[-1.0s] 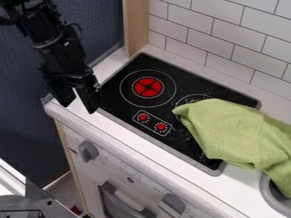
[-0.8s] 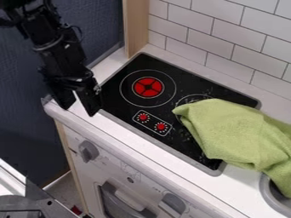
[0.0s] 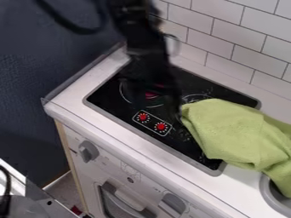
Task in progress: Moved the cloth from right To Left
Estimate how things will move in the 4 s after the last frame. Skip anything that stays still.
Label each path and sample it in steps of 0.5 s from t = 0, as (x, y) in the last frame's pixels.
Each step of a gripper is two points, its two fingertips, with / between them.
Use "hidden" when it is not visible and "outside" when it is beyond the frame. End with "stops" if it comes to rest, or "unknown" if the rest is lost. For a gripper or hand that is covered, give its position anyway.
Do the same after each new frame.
green cloth: (246, 136) (246, 136) (247, 137) (231, 134) (215, 130) (188, 115) (162, 100) (159, 102) (157, 103)
black robot gripper: (138, 110)/(173, 121) (164, 111)/(197, 121) (179, 116)/(203, 124) (163, 107)/(177, 113) (146, 98)/(152, 102) (123, 81)/(128, 85) (100, 64)/(104, 67) (90, 63)/(104, 73) (84, 53)/(106, 70)

